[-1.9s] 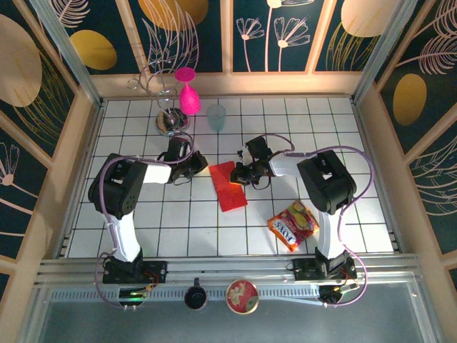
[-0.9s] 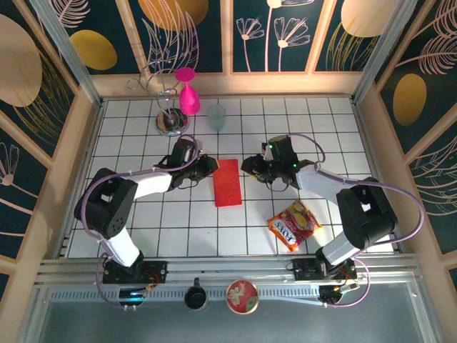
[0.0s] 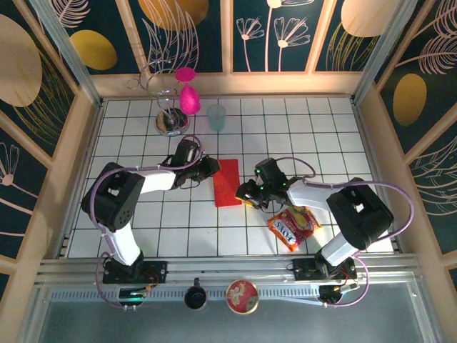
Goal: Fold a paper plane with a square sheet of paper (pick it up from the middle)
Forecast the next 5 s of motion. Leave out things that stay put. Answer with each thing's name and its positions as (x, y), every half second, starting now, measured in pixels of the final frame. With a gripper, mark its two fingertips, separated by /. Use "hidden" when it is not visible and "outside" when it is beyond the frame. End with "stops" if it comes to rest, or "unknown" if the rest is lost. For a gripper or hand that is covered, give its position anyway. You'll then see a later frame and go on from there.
robot's right gripper: (236, 196)/(243, 201) (234, 197)/(239, 201) (236, 196)/(238, 198) (240, 198)/(240, 199) (234, 190)/(234, 190) (226, 183)/(227, 183) (225, 184)/(226, 184) stops

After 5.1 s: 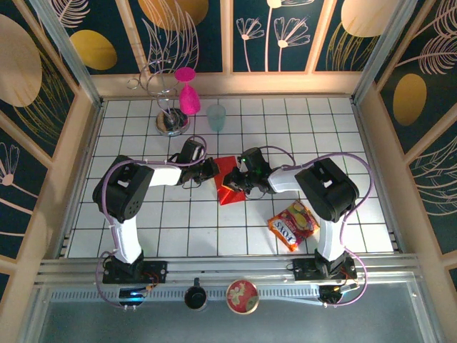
robot's left gripper: (217, 172)/(217, 171) (217, 172)/(217, 171) (217, 172)/(217, 172) (207, 156)/(209, 155) (204, 164)/(206, 163) (218, 179)/(218, 179) stops
robot's right gripper: (223, 184)/(223, 184) (223, 184)/(223, 184) (223, 185)/(223, 185) (218, 181)/(223, 184) (221, 183)/(223, 184) (223, 185)/(224, 185) (223, 185)/(224, 185) (223, 177)/(223, 177) (228, 182)/(228, 182) (247, 172)/(247, 172) (230, 179)/(230, 179)

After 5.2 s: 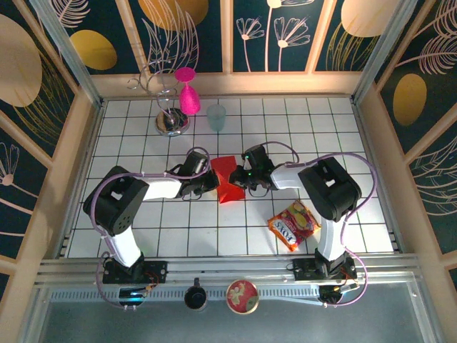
robot's left gripper: (216, 183)/(216, 183) (221, 177)/(221, 177) (228, 192)/(228, 192) (230, 191)/(230, 191) (227, 194)/(227, 194) (222, 201)/(222, 201) (218, 198)/(218, 198) (230, 192)/(230, 192) (227, 198)/(227, 198) (216, 205)/(216, 205) (223, 179)/(225, 179)
robot's right gripper: (229, 181)/(229, 181) (230, 182)/(230, 182) (230, 182)/(230, 182) (230, 182)/(230, 182) (230, 182)/(230, 182) (230, 182)/(230, 182) (230, 182)/(230, 182) (230, 182)/(230, 182) (230, 182)/(230, 182) (230, 181)/(230, 181) (228, 167)/(233, 171)

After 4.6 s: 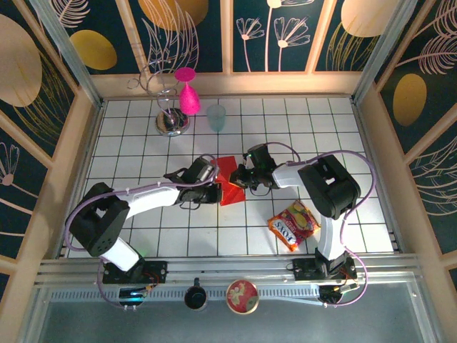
red paper sheet: (228, 180) (228, 179) (226, 179) (225, 179) (224, 180) (223, 180) (223, 181) (221, 179) (228, 153) stops
robot's left gripper: (219, 197)/(219, 197) (222, 179)/(224, 179) (217, 183)/(221, 181) (216, 182)/(220, 181) (213, 184)/(217, 182) (213, 184)/(216, 182) (212, 183)/(216, 182) (210, 179)/(215, 176) (212, 170)/(220, 160) (222, 162)/(226, 153) (224, 159)/(225, 154)
robot's right gripper: (230, 181)/(230, 181) (231, 169)/(236, 173) (233, 177)/(239, 182) (231, 178)/(235, 181) (230, 178)/(235, 181) (228, 179)/(232, 183) (225, 180)/(228, 182) (226, 178)/(226, 178) (235, 151)/(235, 151) (234, 145)/(234, 145) (234, 147)/(234, 148)

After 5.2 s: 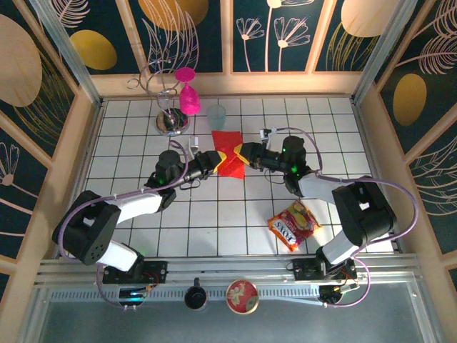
red paper sheet: (229, 154) (219, 154) (206, 144) (220, 157) (232, 167) (232, 167) (232, 167) stops
robot's left gripper: (224, 157)/(225, 156) (218, 156)/(218, 156) (204, 148)/(205, 148) (217, 164)/(219, 164) (229, 170)/(241, 171) (199, 172)/(216, 166) (191, 174)/(210, 165) (195, 178)/(212, 168) (203, 179)/(218, 170) (212, 183)/(220, 177) (214, 188)/(221, 182)
robot's right gripper: (235, 149)/(236, 152) (253, 148)/(259, 153) (265, 149)/(274, 155) (284, 153)/(293, 161) (282, 157)/(291, 165) (247, 165)/(255, 170) (227, 164)/(232, 167) (226, 172)/(231, 173) (229, 168)/(236, 170) (234, 172)/(239, 175) (233, 174)/(239, 177)

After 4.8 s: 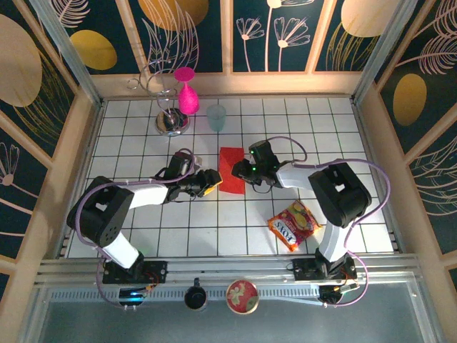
robot's left gripper: (214, 186)/(221, 180) (217, 184)/(224, 178) (218, 183)/(224, 178) (222, 178)/(226, 175) (223, 178)/(224, 177) (224, 173)/(224, 173) (225, 172)/(225, 172) (225, 172)/(225, 172) (225, 172)/(225, 172) (218, 174)/(222, 170) (212, 160)/(216, 157)
robot's right gripper: (233, 172)/(238, 175) (234, 175)/(239, 177) (235, 175)/(239, 178) (234, 175)/(239, 178) (233, 175)/(239, 178) (232, 165)/(244, 164) (221, 187)/(232, 176) (226, 187)/(235, 177) (228, 182)/(233, 176) (227, 182)/(227, 181) (223, 193)/(223, 193)

